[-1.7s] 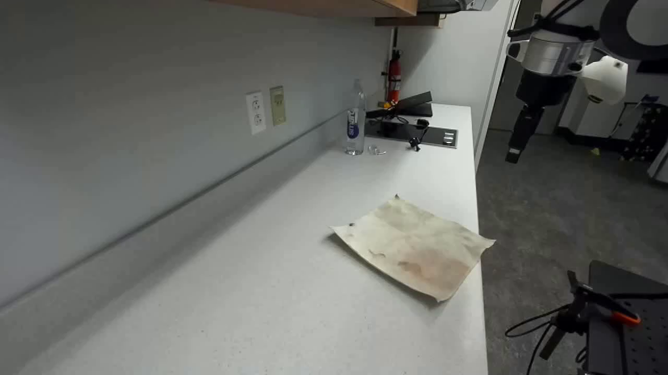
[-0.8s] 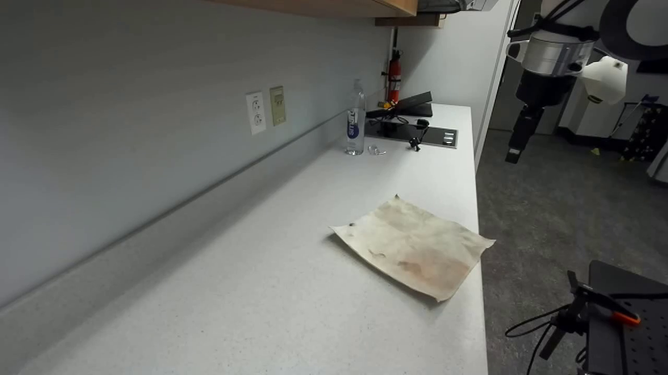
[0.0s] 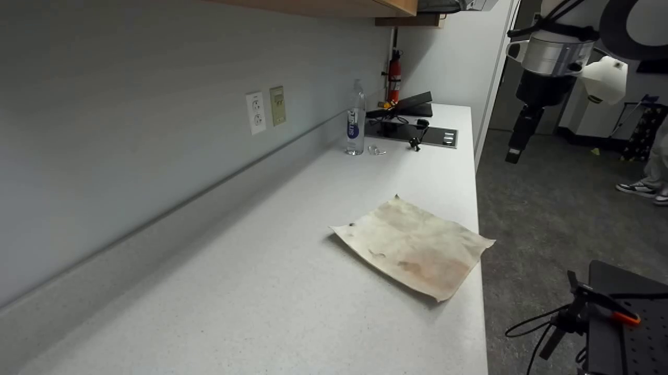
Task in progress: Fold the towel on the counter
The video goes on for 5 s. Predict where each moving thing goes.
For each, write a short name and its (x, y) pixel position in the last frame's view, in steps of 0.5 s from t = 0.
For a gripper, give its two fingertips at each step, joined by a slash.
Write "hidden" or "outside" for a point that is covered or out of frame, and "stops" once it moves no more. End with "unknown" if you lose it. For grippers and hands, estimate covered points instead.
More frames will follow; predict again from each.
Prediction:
gripper: (521, 140)/(512, 160) (521, 140)/(512, 160) (521, 140)/(512, 160) (521, 140)/(512, 160) (521, 140)/(512, 160) (520, 143)/(510, 161) (519, 147)/(507, 163) (519, 147)/(507, 163) (518, 149)/(506, 163) (518, 149)/(506, 163) (512, 152)/(499, 165)

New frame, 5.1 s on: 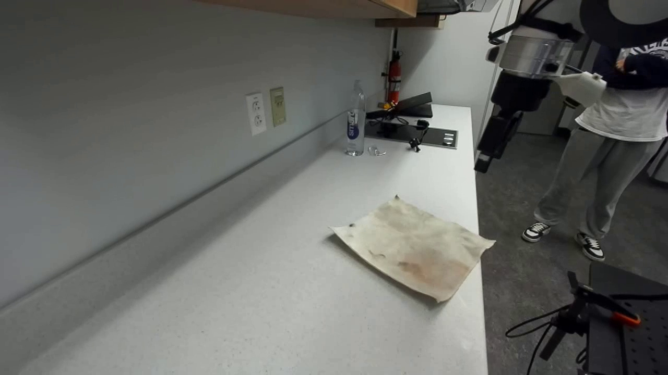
gripper: (494, 156)/(481, 169) (465, 167)/(448, 181) (465, 166)/(448, 181) (458, 160)/(440, 172) (445, 166)/(430, 179) (430, 177)/(417, 190) (430, 177)/(417, 190) (424, 175)/(412, 189) (415, 180)/(406, 195) (405, 182)/(399, 197) (401, 187)/(398, 202)

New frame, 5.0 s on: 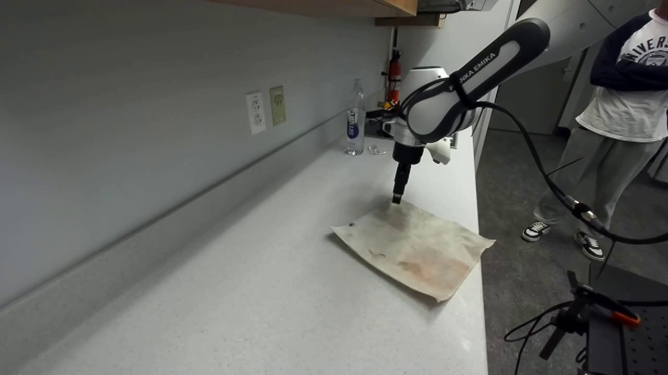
stained beige towel: (415, 246) (415, 246) (413, 244) (409, 235) (405, 226) (405, 227) (405, 228) (405, 237) stops
gripper: (401, 187)/(398, 202) (400, 195)/(397, 210) (395, 199)/(393, 211) (393, 202)/(392, 204) (391, 188)/(391, 188) (395, 183)/(394, 184) (394, 201)/(394, 202) (401, 227)/(401, 228) (409, 239)/(409, 240) (406, 243)/(406, 244) (404, 241)/(404, 250)

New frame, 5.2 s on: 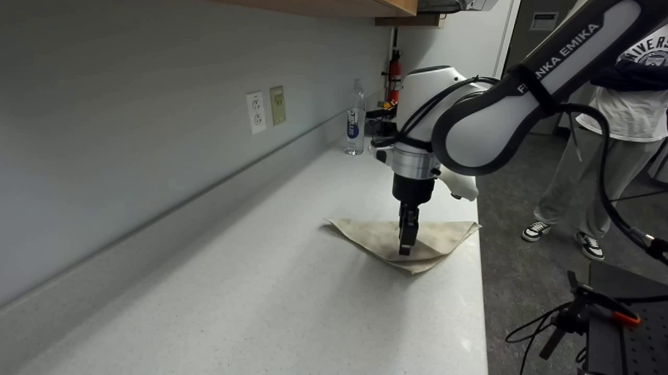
gripper: (404, 238)/(405, 252) (407, 221)/(408, 246) (416, 206)/(417, 230) (434, 201)/(437, 224) (443, 197)/(446, 220) (449, 201)/(453, 223) (458, 205)/(467, 227) (461, 206)/(476, 228) stops

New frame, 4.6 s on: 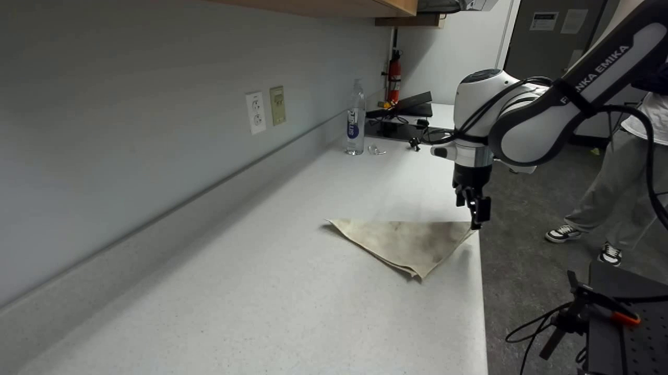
gripper: (461, 206)/(475, 227) (459, 203)/(472, 225) (458, 204)/(472, 226) (458, 205)/(472, 227) (459, 204)/(472, 226) (459, 204)/(472, 226) (442, 196)/(452, 217) (448, 204)/(460, 224) (459, 215)/(474, 234) (465, 226)/(474, 237) (469, 231)/(469, 232)

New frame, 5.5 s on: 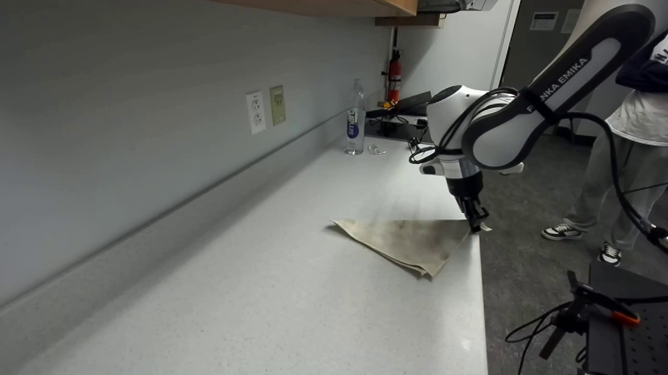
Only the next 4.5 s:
stained beige towel: (415, 241) (415, 241) (413, 239) (410, 239) (404, 241) (399, 241) (394, 242) (390, 242) stops
gripper: (476, 229)/(476, 230) (472, 227)/(473, 228) (458, 205)/(459, 206) (445, 200)/(445, 201) (424, 205)/(425, 206) (405, 206)/(406, 207) (391, 213)/(391, 214) (377, 219)/(378, 220) (367, 217)/(371, 223) (361, 206)/(373, 226)

